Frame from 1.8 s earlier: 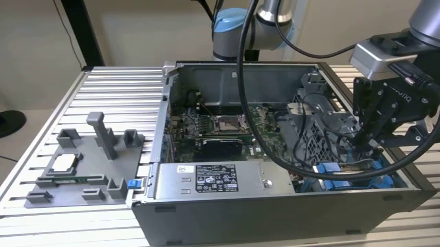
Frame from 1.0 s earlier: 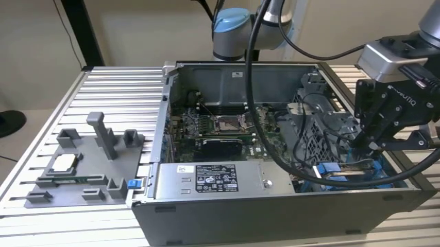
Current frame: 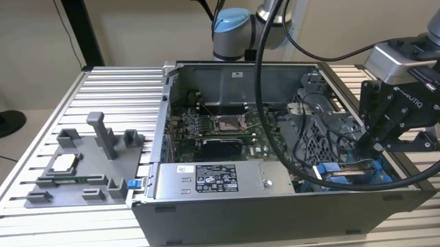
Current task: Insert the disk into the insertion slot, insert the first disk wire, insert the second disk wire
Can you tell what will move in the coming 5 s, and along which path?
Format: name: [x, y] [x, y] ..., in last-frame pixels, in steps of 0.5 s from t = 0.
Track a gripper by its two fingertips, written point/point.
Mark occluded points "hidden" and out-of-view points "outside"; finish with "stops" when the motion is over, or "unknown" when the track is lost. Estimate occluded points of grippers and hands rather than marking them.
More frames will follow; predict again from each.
black disk wire: [346, 141] [348, 141] [350, 140] [353, 139] [357, 138] [362, 138] [366, 138] [367, 139] [366, 139] [361, 139] [356, 140]
blue disk wire: [351, 141] [353, 142] [355, 143] [358, 144] stops
gripper: [364, 149]/[364, 149] [365, 149]/[365, 149] [374, 149]/[374, 149] [384, 150]/[384, 150] [394, 151]/[394, 151] [401, 152]/[401, 152] [408, 153]/[408, 153] [409, 153]/[409, 153] [407, 153]/[407, 153] [397, 154]/[397, 154] [384, 155]/[384, 155]

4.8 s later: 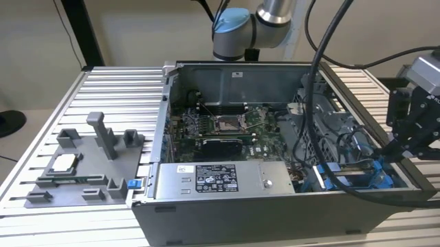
black disk wire: [357, 139] [354, 140] [350, 141] stops
gripper: [389, 155]/[389, 155] [378, 156]/[378, 156] [374, 159]/[374, 159] [370, 157]/[370, 157] [369, 156]/[369, 156] [368, 157]/[368, 157] [366, 157]/[366, 157] stops

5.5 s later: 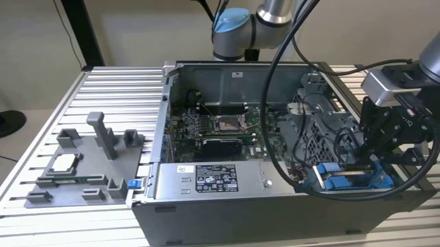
gripper: [363, 158]/[363, 158] [362, 158]/[362, 158] [362, 158]/[362, 158] [362, 159]/[362, 159] [361, 160]/[361, 160] [360, 162]/[360, 162] [359, 162]/[359, 162] [359, 162]/[359, 162] [356, 151]/[368, 171] [355, 134]/[381, 176] [359, 128]/[387, 170]

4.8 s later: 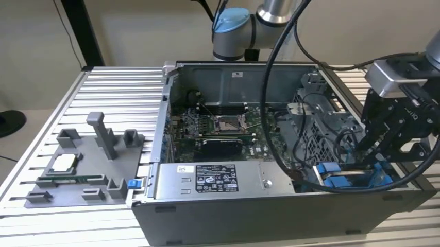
gripper: [358, 130]/[385, 172] [360, 126]/[388, 168] [361, 125]/[390, 167] [361, 125]/[390, 167] [361, 124]/[390, 166] [362, 122]/[392, 165] [363, 122]/[392, 164] [363, 122]/[393, 164] [365, 122]/[395, 164] [368, 121]/[398, 164] [373, 121]/[404, 163]

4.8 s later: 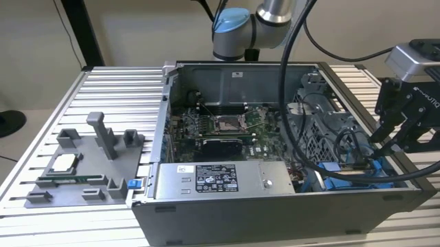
gripper: [371, 121]/[402, 163] [376, 121]/[407, 163] [379, 121]/[411, 163] [379, 121]/[411, 163] [379, 121]/[411, 163] [375, 121]/[407, 163] stops

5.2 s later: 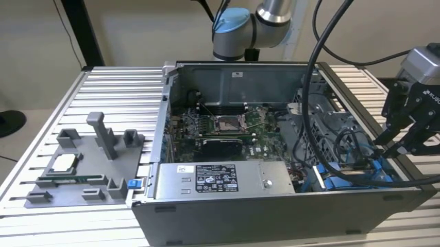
gripper: [376, 124]/[407, 166] [375, 125]/[406, 166] [375, 125]/[405, 167] [374, 126]/[404, 168] [373, 127]/[403, 168] [373, 126]/[402, 168] [373, 126]/[402, 168] [372, 126]/[401, 167] [380, 148]/[380, 148] [376, 136]/[389, 157] [371, 123]/[398, 165]

